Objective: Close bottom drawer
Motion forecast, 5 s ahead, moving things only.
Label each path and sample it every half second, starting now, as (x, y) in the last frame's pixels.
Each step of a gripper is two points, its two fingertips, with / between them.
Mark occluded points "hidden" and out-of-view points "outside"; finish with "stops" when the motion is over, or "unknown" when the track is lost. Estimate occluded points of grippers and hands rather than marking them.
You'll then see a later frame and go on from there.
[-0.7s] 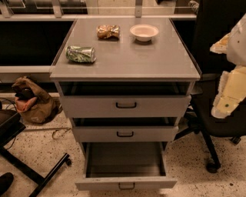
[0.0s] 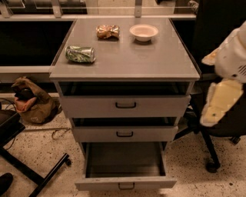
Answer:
robot gripper: (203, 61)/(206, 123) (192, 79)/(195, 136) (181, 98)/(184, 150) (171, 117)/(174, 165) (164, 140)/(166, 185) (158, 162)/(161, 195) (153, 170)/(159, 195) (150, 175)/(155, 195) (149, 178)/(151, 195) (146, 181)/(148, 195) (139, 186)/(143, 195)

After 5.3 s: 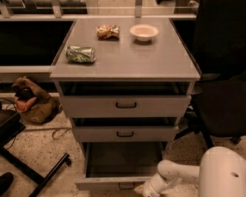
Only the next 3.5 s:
gray drawer with black handle: (126, 165) (126, 163) (126, 162) (126, 160) (126, 157) (125, 155) (125, 153) (125, 148)
robot gripper: (135, 189)/(139, 195) (131, 190)/(136, 195) (133, 186)/(138, 195) (135, 180)/(140, 195) (136, 177)/(140, 195) (135, 174)/(138, 195) (134, 172)/(136, 195) (133, 167)/(134, 194)

